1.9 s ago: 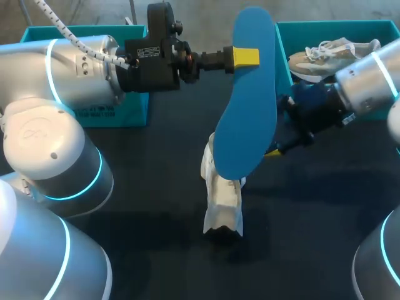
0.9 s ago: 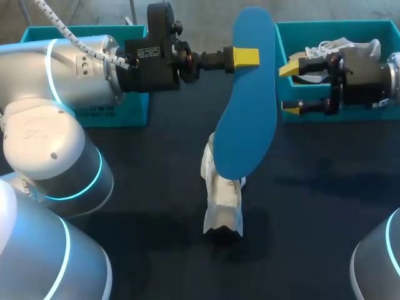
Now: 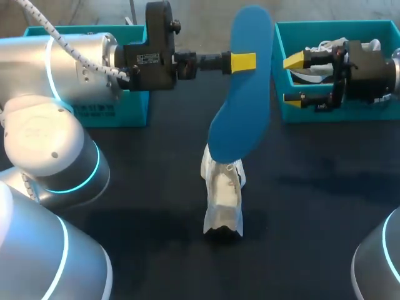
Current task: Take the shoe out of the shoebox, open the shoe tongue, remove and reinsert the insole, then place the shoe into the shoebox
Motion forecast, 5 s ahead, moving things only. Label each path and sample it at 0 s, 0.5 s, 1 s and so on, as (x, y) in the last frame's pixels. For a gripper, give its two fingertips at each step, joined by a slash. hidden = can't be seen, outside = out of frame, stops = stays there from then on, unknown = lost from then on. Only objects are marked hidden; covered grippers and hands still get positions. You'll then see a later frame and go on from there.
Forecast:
blue and black insole: (243, 87) (237, 86) (231, 86) (223, 89) (221, 91) (219, 92) (222, 95) (228, 100) (234, 103) (243, 101) (247, 97)
robot's left gripper: (255, 60)/(255, 60) (245, 60)/(245, 62) (244, 71)/(243, 74) (239, 87)/(239, 90) (230, 94)/(229, 96) (232, 105)/(231, 107) (219, 116)/(219, 116) (226, 122)/(226, 122) (241, 120)/(241, 121) (250, 120)/(250, 120) (252, 119)/(252, 120)
robot's right gripper: (283, 67)/(283, 97) (283, 67)/(283, 96) (283, 67)/(283, 96) (283, 67)/(283, 96) (284, 67)/(284, 96) (284, 67)/(284, 96) (279, 66)/(279, 96) (263, 69)/(264, 98) (254, 73)/(256, 96) (249, 74)/(250, 86) (249, 80)/(249, 81)

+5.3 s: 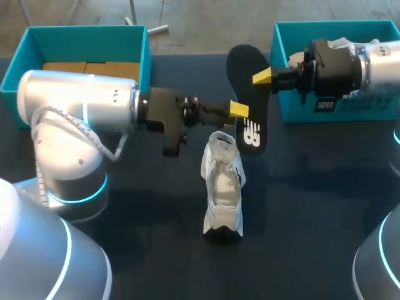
blue and black insole: (249, 98) (250, 104) (250, 111) (247, 118) (244, 120) (241, 121) (240, 119) (239, 119) (240, 117) (244, 115) (250, 115)
robot's left gripper: (248, 113)/(243, 120) (230, 104)/(215, 120) (226, 86)/(201, 106) (227, 69)/(195, 88) (234, 59)/(194, 71) (247, 54)/(204, 59) (253, 50)/(209, 57) (264, 58)/(220, 66) (278, 65)/(233, 69) (287, 51)/(240, 59) (267, 53)/(224, 67)
robot's right gripper: (253, 82)/(253, 83) (255, 88)/(255, 89) (253, 94)/(253, 95) (250, 101)/(250, 102) (247, 103)/(248, 104) (244, 104)/(244, 105) (243, 102)/(243, 103) (241, 101)/(241, 103) (242, 100)/(242, 101) (247, 99)/(247, 100) (255, 98)/(255, 99)

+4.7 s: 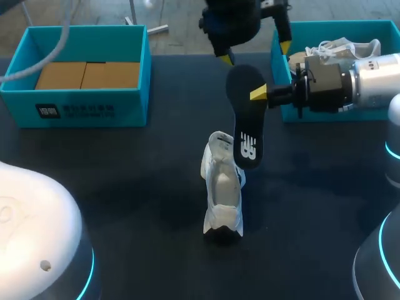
blue and black insole: (247, 114) (252, 116) (256, 114) (256, 112) (255, 108) (251, 103) (247, 103) (240, 109) (236, 110) (235, 110) (232, 110)
robot's left gripper: (281, 51)/(235, 62) (257, 55)/(216, 73) (232, 61)/(200, 86) (217, 67)/(195, 97) (211, 68)/(198, 99) (202, 72)/(196, 104) (201, 81)/(199, 109) (209, 80)/(208, 96) (217, 75)/(214, 98) (224, 82)/(223, 92) (229, 89)/(228, 93)
robot's right gripper: (250, 98)/(251, 99) (257, 99)/(257, 100) (260, 98)/(260, 99) (260, 96)/(260, 97) (259, 92)/(259, 93) (257, 84)/(257, 85) (251, 85)/(251, 86) (241, 91)/(242, 93) (240, 90)/(240, 92) (236, 89)/(236, 91) (234, 90)/(235, 92)

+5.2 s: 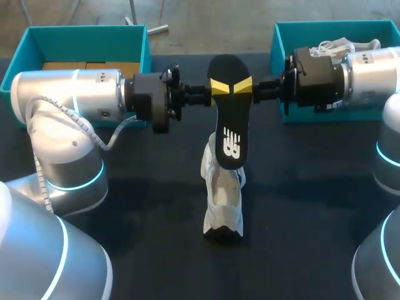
blue and black insole: (231, 111) (231, 121) (230, 129) (228, 136) (229, 139) (226, 143) (222, 147) (221, 152) (221, 153) (221, 160) (221, 171)
robot's left gripper: (229, 91)/(228, 93) (230, 99)/(230, 101) (229, 110)/(229, 113) (227, 114)/(227, 117) (231, 118)/(231, 120) (225, 121)/(225, 124) (227, 130)/(227, 133) (227, 137)/(227, 140) (227, 138)/(227, 141) (230, 150)/(230, 153) (232, 164)/(231, 167)
robot's right gripper: (234, 91)/(234, 92) (242, 83)/(245, 98) (261, 86)/(267, 104) (264, 88)/(272, 99) (266, 95)/(274, 99) (286, 110)/(291, 99) (286, 131)/(290, 109) (289, 148)/(299, 123) (289, 150)/(300, 124) (298, 166)/(295, 132) (296, 179)/(291, 144)

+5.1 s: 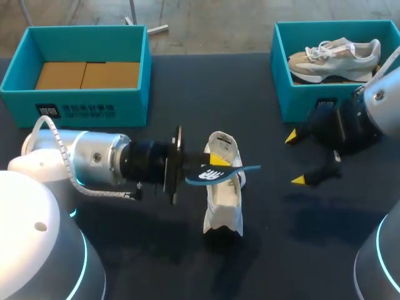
blue and black insole: (221, 173) (212, 189) (210, 194) (210, 194) (209, 194) (204, 197) (201, 199) (205, 198) (211, 193) (216, 193) (216, 195)
robot's left gripper: (231, 168)/(230, 170) (221, 183)/(221, 186) (217, 186)/(217, 189) (217, 186)/(217, 189) (217, 186)/(217, 189) (207, 189)/(207, 191) (206, 193)/(205, 195) (207, 191)/(207, 194) (214, 186)/(214, 189) (220, 188)/(220, 190) (217, 189)/(217, 192)
robot's right gripper: (295, 182)/(289, 147) (287, 193)/(280, 158) (284, 193)/(281, 159) (284, 193)/(281, 159) (284, 193)/(281, 159) (273, 200)/(270, 165) (258, 207)/(256, 173) (253, 208)/(251, 174) (259, 205)/(256, 172) (259, 199)/(258, 166) (259, 199)/(258, 166)

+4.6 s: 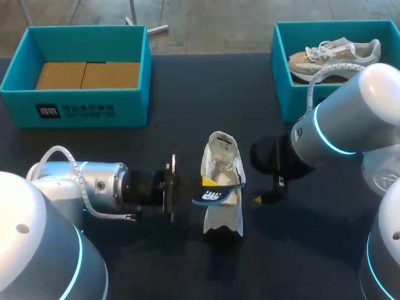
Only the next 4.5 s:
blue and black insole: (217, 193) (216, 195) (222, 193) (223, 195) (222, 196) (224, 190) (225, 198) (226, 194) (222, 192) (222, 186)

